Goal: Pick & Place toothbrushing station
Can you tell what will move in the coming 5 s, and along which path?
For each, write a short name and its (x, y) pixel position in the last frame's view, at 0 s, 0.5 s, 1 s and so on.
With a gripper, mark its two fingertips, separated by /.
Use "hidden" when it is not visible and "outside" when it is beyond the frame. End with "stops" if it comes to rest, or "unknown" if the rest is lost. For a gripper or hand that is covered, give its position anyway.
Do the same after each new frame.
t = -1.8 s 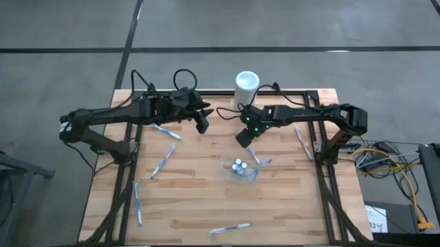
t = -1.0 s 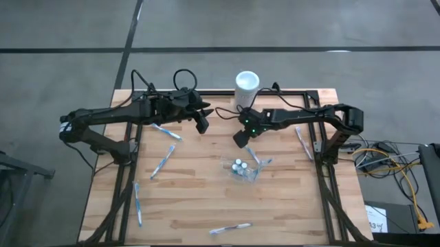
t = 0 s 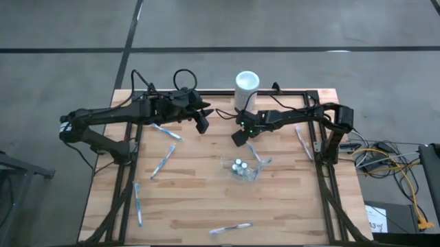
blue and white toothbrush: (254, 153) (254, 153) (254, 153) (258, 151) (258, 144) (257, 136) (254, 128) (249, 126) (252, 137) (252, 146) (250, 151)
robot's right gripper: (239, 137)/(244, 134) (241, 133)/(247, 130) (241, 137)/(246, 134) (241, 137)/(244, 136) (240, 134)/(241, 134) (240, 120)/(240, 120) (240, 106)/(240, 106) (247, 114)/(247, 114) (246, 127)/(246, 127) (248, 142)/(248, 142) (247, 143)/(247, 143)

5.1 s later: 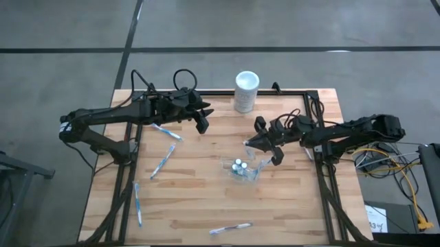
blue and white toothbrush: (250, 152) (247, 155) (246, 158) (247, 157) (247, 157) (246, 159) (246, 163) stops
robot's right gripper: (246, 144)/(246, 144) (244, 145)/(244, 145) (242, 148)/(242, 148) (243, 149)/(243, 149) (244, 147)/(244, 147) (240, 148)/(240, 148) (242, 153)/(242, 153) stops

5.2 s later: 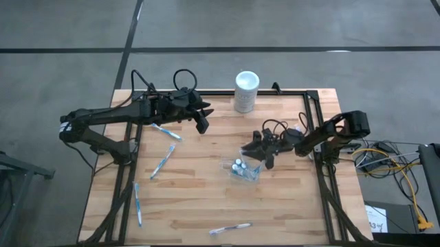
robot's right gripper: (243, 153)/(241, 149) (244, 149)/(242, 144) stops

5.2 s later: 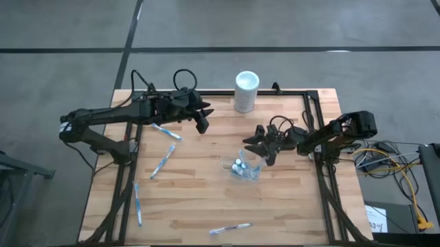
robot's left gripper: (210, 105)/(213, 110) (210, 105)/(213, 110) (210, 105)/(213, 110) (210, 105)/(213, 110) (210, 105)/(213, 110) (210, 105)/(213, 110) (210, 105)/(213, 110) (210, 105)/(213, 110) (222, 128)/(223, 133) (223, 147)/(222, 153) (242, 157)/(243, 163)

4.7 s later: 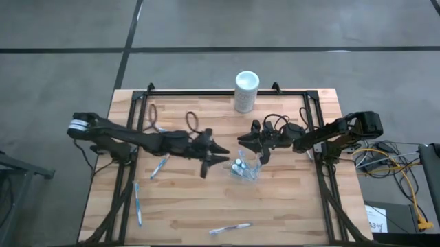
robot's left gripper: (230, 153)/(230, 158) (247, 158)/(248, 164) (250, 152)/(252, 158) (253, 155)/(255, 160) (255, 154)/(256, 160) (255, 154)/(256, 160) (254, 154)/(256, 160) (255, 152)/(257, 157) (258, 155)/(260, 160) (257, 156)/(258, 159) (257, 158)/(258, 160)

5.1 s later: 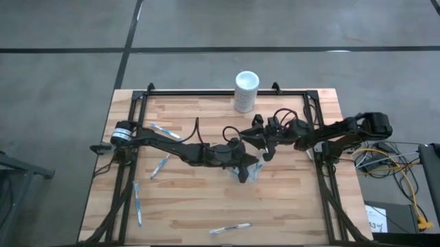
robot's left gripper: (257, 159)/(258, 160) (257, 159)/(258, 162) (258, 160)/(260, 165) (258, 159)/(260, 164) (254, 155)/(256, 161) (248, 140)/(251, 146) (225, 126)/(229, 130) (213, 123)/(217, 127) (212, 120)/(215, 124) (197, 112)/(200, 114) (173, 114)/(177, 114)
robot's right gripper: (242, 137)/(240, 133) (245, 136)/(243, 131) (243, 137)/(242, 132) (244, 136)/(243, 132) (244, 136)/(243, 132) (246, 130)/(245, 126) (257, 132)/(256, 128) (262, 137)/(263, 134) (268, 133)/(269, 131) stops

